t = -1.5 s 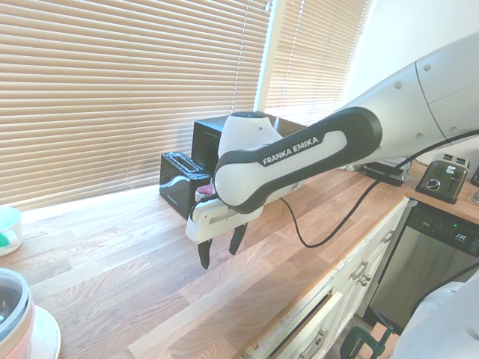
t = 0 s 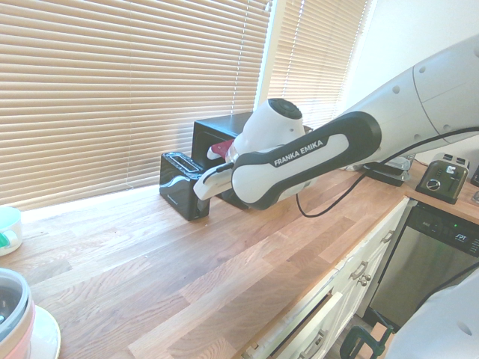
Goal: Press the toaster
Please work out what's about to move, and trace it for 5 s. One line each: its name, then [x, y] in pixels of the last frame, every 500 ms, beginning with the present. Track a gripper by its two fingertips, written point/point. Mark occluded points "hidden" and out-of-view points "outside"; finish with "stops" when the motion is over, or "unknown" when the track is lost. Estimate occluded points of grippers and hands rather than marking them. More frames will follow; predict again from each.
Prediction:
robot gripper: [201, 215]/[222, 204] [195, 194]/[216, 187] [197, 187]/[218, 180] [199, 183]/[219, 176] [199, 182]/[218, 175] [200, 181]/[216, 175] [206, 177]/[210, 175] [199, 175]/[202, 174] [205, 176]/[208, 175] stops

